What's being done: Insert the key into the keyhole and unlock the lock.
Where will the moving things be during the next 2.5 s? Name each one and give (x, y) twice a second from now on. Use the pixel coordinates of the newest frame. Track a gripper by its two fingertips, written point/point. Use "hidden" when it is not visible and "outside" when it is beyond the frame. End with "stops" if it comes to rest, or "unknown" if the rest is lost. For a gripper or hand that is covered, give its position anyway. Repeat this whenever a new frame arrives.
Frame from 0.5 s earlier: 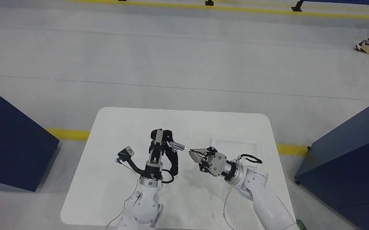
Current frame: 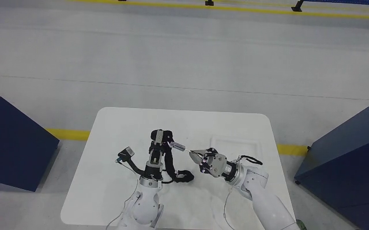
robot's right gripper: (190, 150)/(190, 151) (193, 146)/(191, 151) (207, 131)/(190, 168) (233, 124)/(212, 156) (244, 124)/(221, 153) (244, 124)/(221, 153)

